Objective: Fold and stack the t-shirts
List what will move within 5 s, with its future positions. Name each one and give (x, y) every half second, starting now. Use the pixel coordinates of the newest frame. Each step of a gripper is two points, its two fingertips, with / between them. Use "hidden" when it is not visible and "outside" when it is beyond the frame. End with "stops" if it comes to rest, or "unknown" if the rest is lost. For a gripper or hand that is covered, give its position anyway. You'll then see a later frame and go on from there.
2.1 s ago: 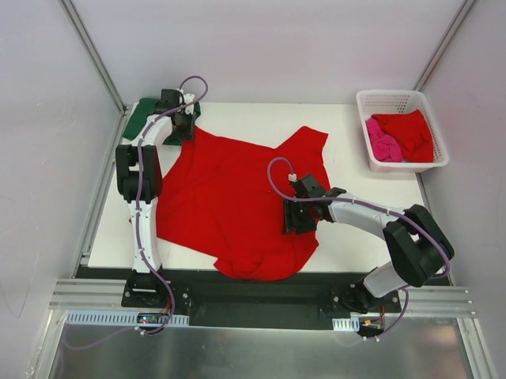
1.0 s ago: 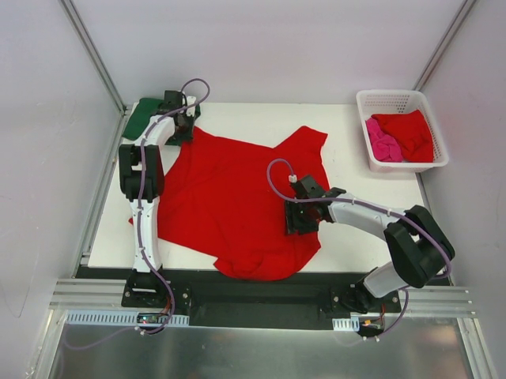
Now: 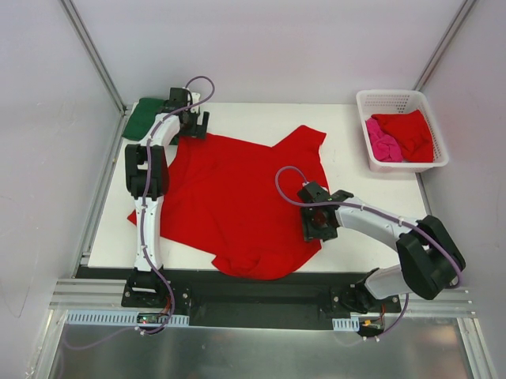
red t-shirt: (240, 201) (240, 201) (240, 201) (240, 201) (242, 200) (246, 200) (253, 201) stops
robot's left gripper: (182, 134)/(204, 138) (182, 134)/(204, 138) (182, 134)/(204, 138) (187, 135)/(196, 137) (190, 136)/(190, 136) (190, 136)/(191, 136) (180, 132)/(202, 137) (176, 134)/(201, 137) (223, 170)/(246, 174) (233, 192)/(255, 197) (226, 191)/(249, 197)
robot's right gripper: (309, 241)/(322, 239) (312, 246)/(322, 246) (315, 250)/(315, 250) (318, 250)/(318, 250) (321, 247)/(321, 247) (335, 244)/(335, 244) (341, 240)/(349, 241) (332, 228)/(348, 230) (298, 240)/(312, 239) (287, 246)/(300, 244) (292, 243)/(307, 240)

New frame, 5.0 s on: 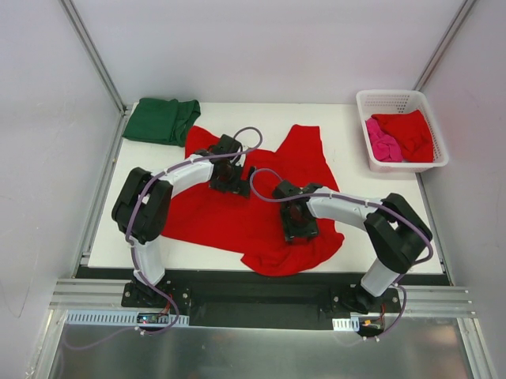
robot's left gripper: (226, 191)/(249, 197) (221, 196)/(245, 202) (221, 196)/(244, 202) (197, 180)/(220, 177) (201, 178)/(224, 175) stops
robot's right gripper: (293, 242)/(308, 240) (321, 231)/(337, 230) (305, 235)/(318, 232) (290, 268)/(302, 258) (255, 275)/(264, 262) (256, 274)/(264, 262) (259, 264)/(268, 254) (263, 261)/(265, 258) (273, 262)/(273, 262) (288, 273)/(288, 273) (303, 290)/(314, 275)

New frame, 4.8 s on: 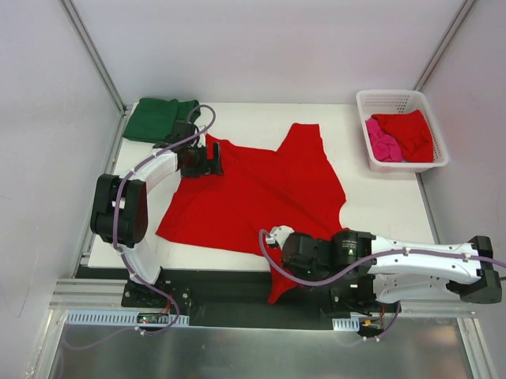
red t-shirt: (260, 204) (261, 207) (261, 207) (261, 207) (264, 219) (266, 226) (266, 226) (266, 225) (268, 210) (265, 203) (259, 200)
robot's left gripper: (200, 176)/(224, 173) (201, 171)/(224, 168) (233, 197)/(257, 203) (247, 209)/(270, 218) (260, 237)/(282, 249) (242, 222)/(268, 234) (233, 230)/(258, 240) (241, 229)/(265, 239) (239, 193)/(262, 196) (212, 177)/(235, 176) (201, 197)/(226, 200)
robot's right gripper: (298, 280)/(298, 280) (302, 257)/(326, 240) (304, 218)/(331, 211) (311, 209)/(339, 205) (311, 209)/(339, 205) (307, 211)/(334, 207) (306, 213)/(333, 209) (306, 215)/(333, 211) (308, 216)/(335, 212) (308, 217)/(335, 214) (305, 223)/(331, 219)

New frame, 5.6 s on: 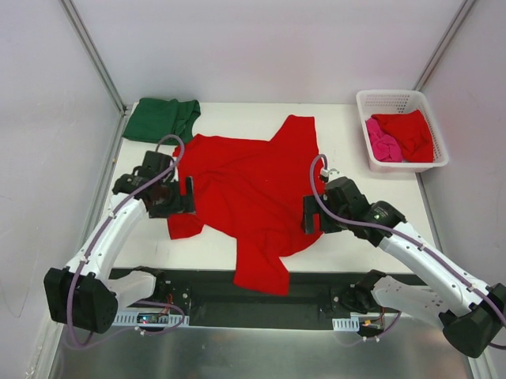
robot's left gripper: (169, 215)/(194, 212) (182, 231)/(199, 223) (178, 243)/(193, 229) (158, 239)/(174, 224) (169, 236)/(176, 229) (173, 231)/(174, 230) (175, 230)/(176, 230) (178, 224)/(179, 224) (180, 223)/(180, 223) (181, 221)/(181, 221) (182, 220)/(182, 219)
robot's right gripper: (303, 225)/(328, 222) (301, 224)/(327, 221) (295, 225)/(321, 221) (289, 227)/(313, 223) (288, 227)/(312, 224) (287, 228)/(311, 224) (289, 235)/(313, 231) (294, 281)/(316, 270) (280, 295)/(302, 283) (265, 295)/(287, 287) (276, 293)/(299, 289)

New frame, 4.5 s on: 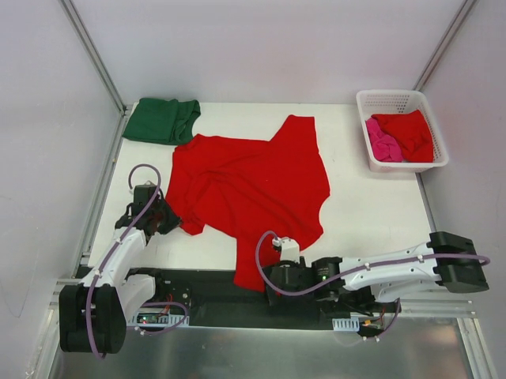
red t-shirt: (253, 195) (253, 195) (253, 195) (253, 195) (253, 195) (253, 194) (254, 188) (259, 183) (269, 187) (279, 198) (278, 213)
robot's left gripper: (181, 221)/(181, 221) (182, 220)/(182, 219) (182, 220)/(182, 219) (181, 220)/(182, 219) (181, 220)/(182, 219) (182, 220)/(182, 219) (186, 219)/(186, 219) (181, 197)/(182, 197) (159, 184)/(160, 184) (132, 185)/(133, 185) (126, 181)/(127, 181)
robot's right gripper: (266, 295)/(288, 288) (276, 293)/(299, 289) (278, 292)/(298, 290) (273, 292)/(291, 289) (271, 292)/(280, 291) (275, 293)/(275, 293) (284, 281)/(284, 281) (318, 227)/(318, 227) (360, 187)/(360, 187) (419, 169)/(419, 169) (435, 164)/(435, 164)

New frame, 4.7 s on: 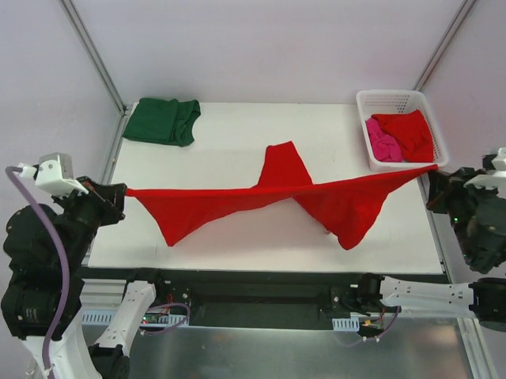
red t-shirt: (283, 201) (275, 219) (277, 225) (279, 231) (280, 234) (284, 205) (291, 190) (287, 184) (282, 178) (274, 179) (263, 192)
robot's left gripper: (123, 182)/(124, 182) (131, 181)/(132, 181) (137, 183)/(138, 183) (113, 202)/(113, 203) (147, 146)/(148, 146) (178, 129)/(179, 129) (174, 131)/(175, 131) (173, 132)/(173, 132) (173, 134)/(174, 134) (175, 140)/(176, 140) (183, 151)/(183, 151)
robot's right gripper: (434, 169)/(434, 169) (427, 159)/(427, 159) (428, 163)/(428, 163) (454, 170)/(454, 170) (408, 145)/(408, 145) (414, 131)/(414, 131) (409, 96)/(409, 96) (404, 62)/(404, 62) (396, 42)/(396, 42) (366, 74)/(366, 74) (326, 142)/(326, 142)

